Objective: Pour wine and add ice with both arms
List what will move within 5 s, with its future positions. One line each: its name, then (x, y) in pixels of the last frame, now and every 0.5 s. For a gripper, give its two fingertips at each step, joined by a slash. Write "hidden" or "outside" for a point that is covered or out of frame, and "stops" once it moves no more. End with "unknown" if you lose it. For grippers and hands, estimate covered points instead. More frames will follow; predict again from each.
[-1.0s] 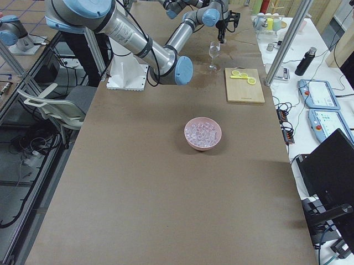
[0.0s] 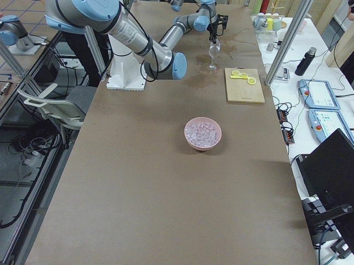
clear ice cube: (214, 44) (214, 48) (214, 52) stops
robot's left gripper: (215, 4)/(216, 6) (212, 8)/(212, 10) (215, 14)/(215, 15) (214, 17)/(214, 18) (212, 20)/(212, 22) (213, 22)/(213, 24) (213, 23)/(213, 24) stops
robot's right gripper: (215, 42)/(215, 44) (215, 41)/(215, 45) (219, 35)/(217, 45) (233, 45)/(232, 56) (245, 73)/(246, 85) (250, 105)/(254, 119) (243, 136)/(247, 153) (232, 153)/(236, 171) (222, 162)/(224, 181) (213, 172)/(214, 191) (206, 179)/(206, 198)

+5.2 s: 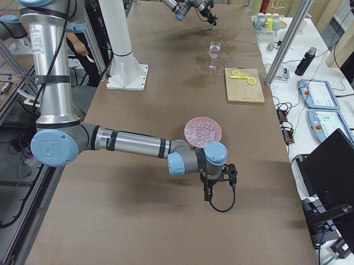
robot's left gripper: (215, 25)/(215, 26) (215, 24)/(215, 26) (215, 23)/(214, 27) (213, 22)/(212, 27) (213, 21)/(212, 25) (213, 19)/(213, 23) (215, 15)/(215, 19) (216, 9)/(216, 13) outside/(216, 2) outside outside
robot's right gripper: (207, 179)/(207, 197) (220, 166)/(220, 184) (224, 160)/(225, 179) (225, 161)/(226, 179) (225, 161)/(227, 179) (225, 160)/(227, 179) (226, 160)/(228, 179) (228, 157)/(231, 176) (230, 155)/(232, 174) stops

